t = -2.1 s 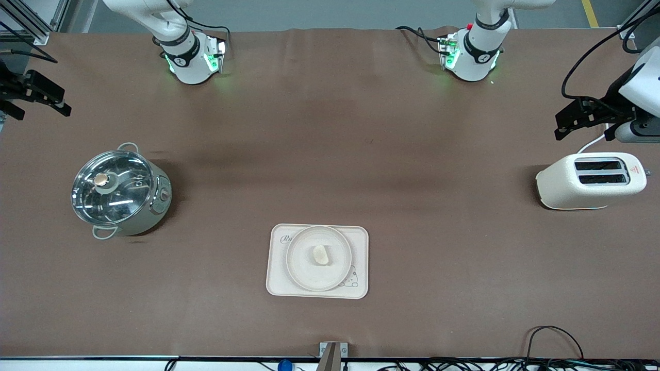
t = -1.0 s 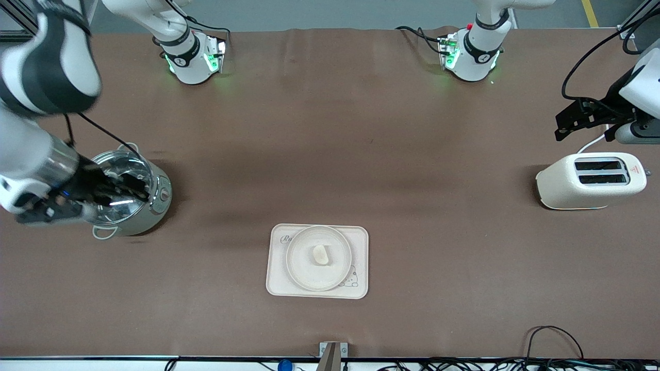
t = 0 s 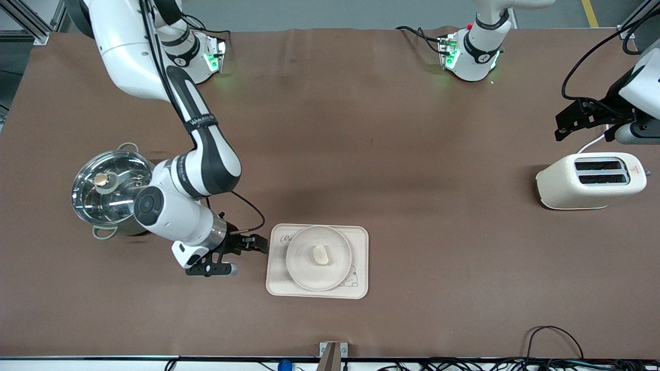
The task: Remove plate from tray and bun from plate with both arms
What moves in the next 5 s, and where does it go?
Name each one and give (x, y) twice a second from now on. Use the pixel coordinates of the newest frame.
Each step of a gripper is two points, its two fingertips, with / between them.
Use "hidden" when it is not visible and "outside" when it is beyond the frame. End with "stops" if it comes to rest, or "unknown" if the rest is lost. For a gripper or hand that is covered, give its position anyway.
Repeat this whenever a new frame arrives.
round cream plate: (319, 259) (319, 259) (319, 259) (319, 259) (320, 259) (321, 259) (323, 235) (324, 208) (325, 192) stops
small pale bun: (321, 255) (321, 255) (321, 255) (321, 255) (322, 255) (323, 255) (324, 231) (325, 203) (326, 187) (327, 185) hidden
robot's left gripper: (559, 137)/(604, 138) (559, 137)/(604, 138) (559, 137)/(604, 138) (559, 137)/(604, 138) (559, 137)/(604, 138) (559, 137)/(604, 138) (558, 137)/(604, 138) (558, 137)/(603, 138) (558, 137)/(603, 138) (557, 136)/(602, 137) (455, 155)/(491, 147)
robot's right gripper: (241, 252)/(265, 251) (271, 253)/(289, 253) (279, 252)/(294, 252) (284, 253)/(294, 253) (288, 253)/(292, 253) (289, 256)/(290, 256) (284, 251)/(286, 251) (282, 217)/(283, 217) (295, 197)/(296, 196) (291, 197)/(298, 194) (252, 212)/(277, 203)

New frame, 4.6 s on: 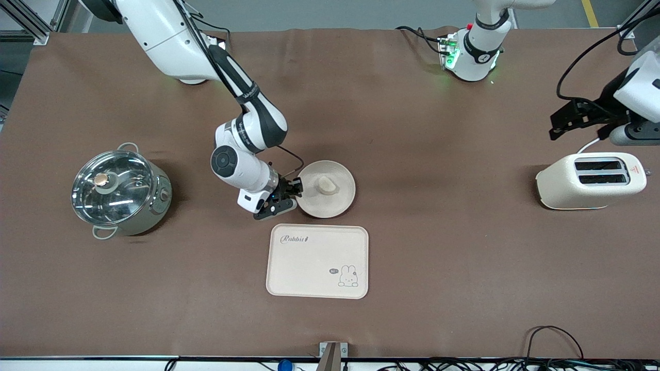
small pale bun: (327, 184) hidden hidden hidden hidden hidden hidden hidden hidden hidden (482, 217)
robot's left gripper: (554, 136)/(598, 136) (432, 164)/(467, 155) (338, 191)/(365, 179) (306, 193)/(328, 180) (309, 193)/(329, 181) (316, 191)/(323, 187) (329, 185)/(332, 184) (408, 202)/(411, 202) (466, 215)/(469, 215) (460, 218)/(480, 219) (459, 221)/(488, 223)
robot's right gripper: (289, 198)/(299, 194) (239, 214)/(266, 205) (143, 200)/(178, 193) (61, 162)/(102, 156) (13, 135)/(56, 132) (16, 126)/(61, 123) (21, 127)/(66, 123) (24, 129)/(69, 125) (22, 136)/(68, 132) (24, 140)/(70, 135) (31, 146)/(76, 141)

